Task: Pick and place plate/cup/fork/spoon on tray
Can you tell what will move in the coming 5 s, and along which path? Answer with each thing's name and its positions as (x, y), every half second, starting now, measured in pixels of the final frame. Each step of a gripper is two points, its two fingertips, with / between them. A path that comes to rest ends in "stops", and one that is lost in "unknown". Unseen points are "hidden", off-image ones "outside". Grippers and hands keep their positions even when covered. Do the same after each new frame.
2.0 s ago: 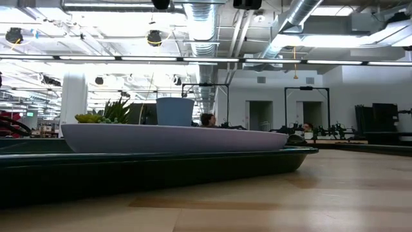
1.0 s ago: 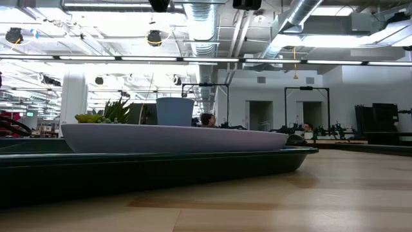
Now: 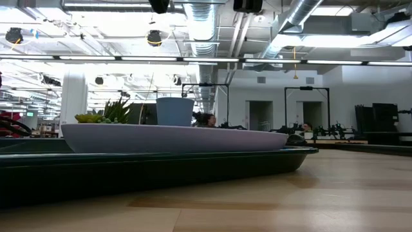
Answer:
robot's left gripper: outside outside outside (147, 13)/(147, 13) (29, 31)/(29, 31) outside outside outside outside outside outside

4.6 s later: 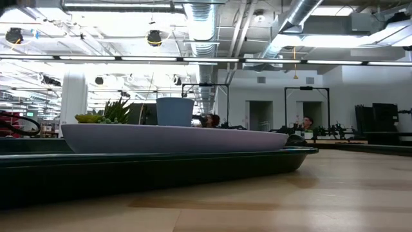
robot's right gripper: outside outside outside outside outside/(330, 18) (351, 23)/(329, 40) (355, 62)/(333, 74) (360, 86)/(338, 94) stops

